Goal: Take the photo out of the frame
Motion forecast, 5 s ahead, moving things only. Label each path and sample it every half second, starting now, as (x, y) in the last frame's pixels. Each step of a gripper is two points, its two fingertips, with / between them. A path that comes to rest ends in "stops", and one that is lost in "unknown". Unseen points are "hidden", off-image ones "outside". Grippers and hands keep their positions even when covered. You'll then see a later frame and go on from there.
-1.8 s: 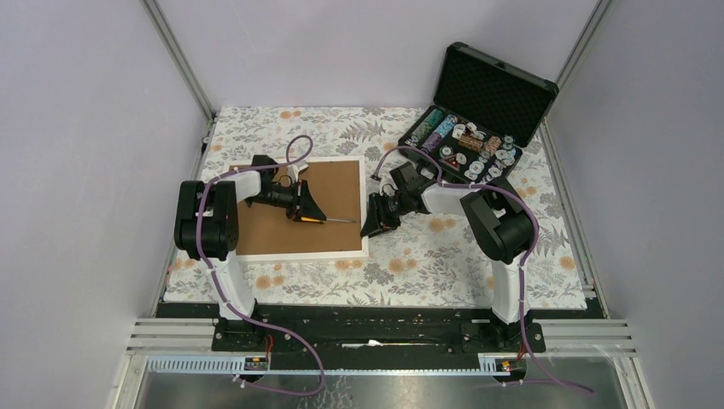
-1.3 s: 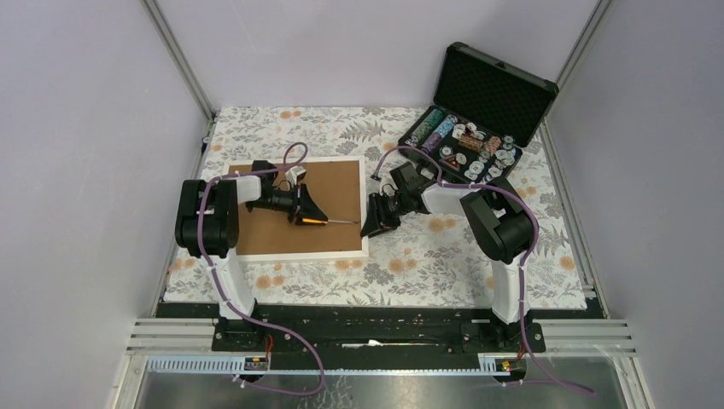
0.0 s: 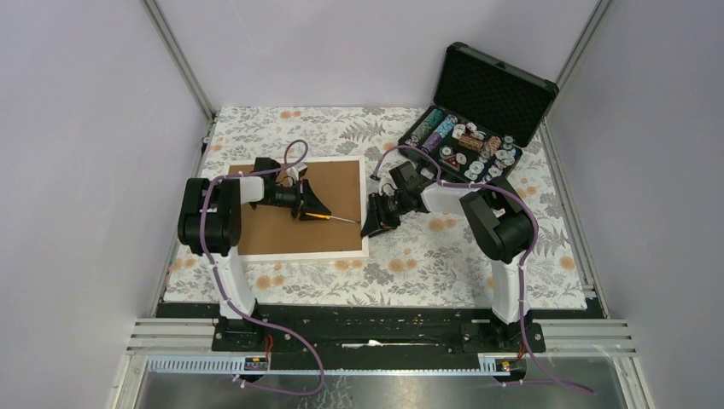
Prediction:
robot's left gripper: (331, 216)/(332, 214) (323, 216)/(325, 215) (321, 210)/(323, 209) (326, 212)/(327, 211) (321, 213)/(324, 209) (326, 213)/(328, 210) (330, 214)/(331, 212) (316, 207)/(317, 205) (320, 211)/(321, 210) (328, 214)/(329, 213) (331, 216)/(332, 214)
robot's right gripper: (363, 236)/(368, 237) (363, 236)/(368, 235) (355, 216)/(364, 199) (336, 226)/(336, 224) (336, 226)/(336, 226) (334, 229)/(334, 229) (332, 229)/(332, 229) (331, 219)/(344, 198) (370, 214)/(384, 213) (366, 213)/(376, 214) (365, 217)/(372, 217)

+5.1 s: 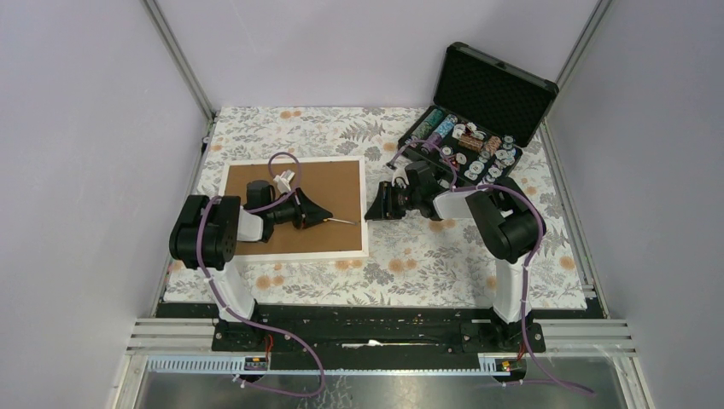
orange-handled screwdriver: (329, 219) (328, 218) (329, 217) (329, 216) (333, 211) (337, 210) (339, 208) (346, 206) (338, 210) (335, 214) (334, 216)
robot's left gripper: (331, 215)/(332, 214) (329, 214)/(330, 213) (332, 214)/(333, 212) (333, 212)/(334, 210) (337, 203)/(337, 201) (340, 201)/(341, 199) (343, 194)/(344, 193) (356, 190)/(358, 191) (338, 198)/(340, 197) stops
robot's right gripper: (365, 217)/(372, 217) (365, 217)/(371, 218) (364, 219)/(368, 219) (364, 219)/(367, 219) (364, 219)/(366, 219) (363, 219)/(365, 220) (361, 219)/(364, 219) (361, 219)/(363, 219) (353, 222)/(360, 222) (341, 219)/(350, 207) (334, 220)/(334, 220)

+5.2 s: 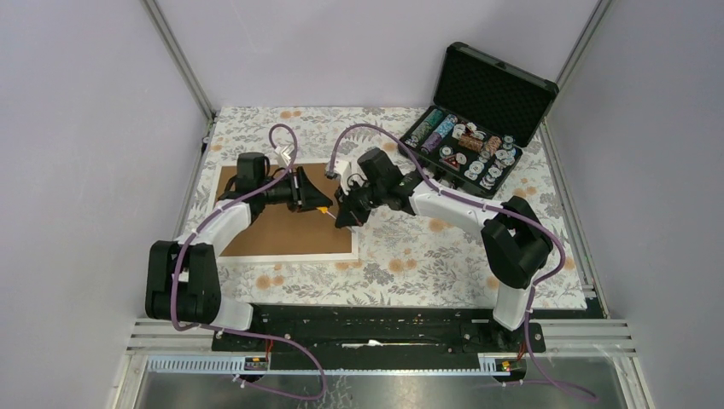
orange-handled screwdriver: (334, 218) (333, 225) (331, 230) (317, 228) (318, 222) (322, 221) (333, 213) (340, 209) (339, 210) (332, 217) (332, 216)
robot's left gripper: (329, 203)/(332, 201) (326, 222)/(329, 220) (328, 226)/(329, 225) (312, 226)/(314, 225) (314, 219)/(315, 217) (320, 219)/(321, 218) (329, 204)/(331, 204) (345, 193)/(348, 194) (336, 198)/(339, 198) (327, 200)/(329, 198) (324, 204)/(326, 202)
robot's right gripper: (337, 224)/(337, 224) (342, 237)/(342, 237) (342, 242)/(344, 234) (359, 217)/(370, 211) (359, 221)/(367, 219) (356, 221)/(361, 221) (357, 221)/(358, 221) (357, 221)/(357, 221) (355, 222)/(359, 222) (331, 218)/(340, 203) (330, 226)/(330, 226)

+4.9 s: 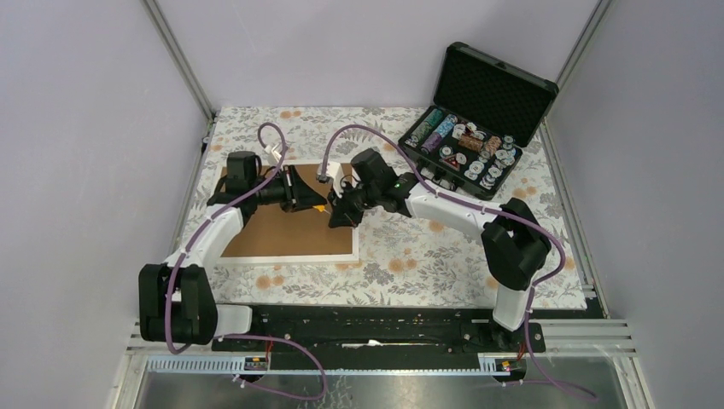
orange-handled screwdriver: (331, 215) (333, 226) (333, 230) (331, 234) (325, 233) (324, 221) (324, 222) (324, 223) (328, 221) (332, 216) (343, 212)
robot's left gripper: (325, 201)/(326, 200) (319, 224)/(323, 224) (322, 229)/(325, 229) (326, 230)/(327, 231) (321, 231)/(323, 230) (319, 219)/(321, 219) (316, 218)/(318, 219) (318, 221)/(320, 222) (323, 218)/(324, 219) (329, 210)/(331, 211) (350, 199)/(352, 201)
robot's right gripper: (330, 224)/(330, 224) (336, 239)/(336, 239) (334, 241)/(334, 241) (335, 247)/(335, 247) (336, 246)/(338, 229) (360, 225)/(373, 217) (357, 221)/(367, 218) (357, 222)/(363, 221) stops

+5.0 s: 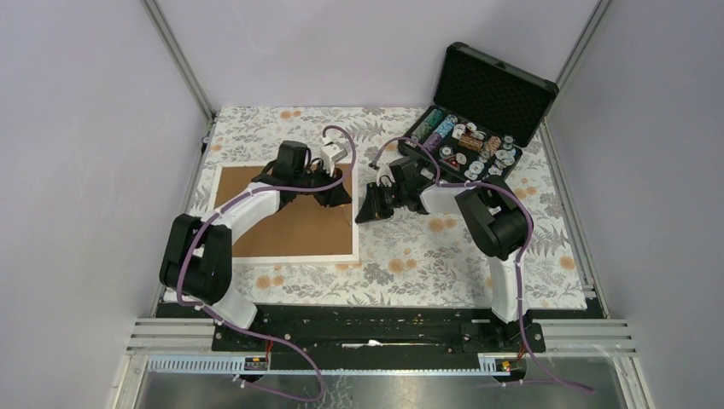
orange-handled screwdriver: (344, 211) (350, 221) (347, 218) (342, 212) (336, 206) (373, 180) (447, 214) (466, 226) stops
robot's left gripper: (351, 199)/(353, 201) (368, 218)/(370, 221) (342, 197)/(344, 198) (341, 182)/(343, 182) (340, 180)/(342, 180) (326, 183)/(338, 183) (296, 193)/(315, 197) (272, 203)/(295, 208) (255, 228)/(273, 243) (291, 245)/(293, 263) (307, 257)/(306, 269)
robot's right gripper: (356, 222)/(358, 222) (353, 223)/(354, 223) (361, 207)/(373, 204) (337, 217)/(344, 203) (333, 215)/(335, 212) (371, 201)/(371, 201) (464, 243)/(464, 243) (473, 242)/(486, 237) (465, 246)/(488, 236) (434, 218)/(452, 205) (418, 211)/(431, 197)

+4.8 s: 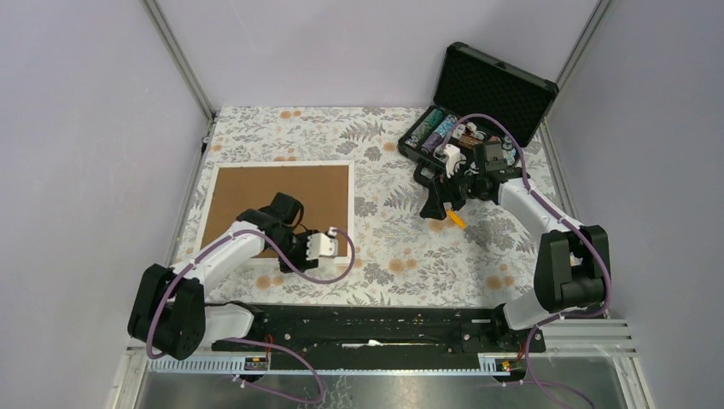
white picture frame with brown backing: (281, 212) (281, 212) (281, 212) (285, 216) (285, 215) (285, 214) (281, 205) (279, 199) (275, 188) (271, 178) (267, 174)
robot's left gripper: (304, 256)/(304, 271) (308, 254)/(308, 267) (310, 258)/(310, 266) (320, 260)/(320, 265) (323, 258)/(323, 263) (319, 226)/(329, 255) (311, 230)/(321, 262) (312, 223)/(313, 229) (308, 190)/(312, 199) (301, 171)/(307, 179) (303, 156)/(311, 165)
robot's right gripper: (420, 214)/(434, 200) (406, 216)/(419, 207) (389, 213)/(403, 211) (375, 219)/(388, 226) (351, 227)/(358, 235) (351, 228)/(353, 233) (349, 211)/(350, 218) (348, 201)/(349, 208) (363, 165)/(360, 186) (364, 167)/(363, 187) (364, 174)/(365, 191)

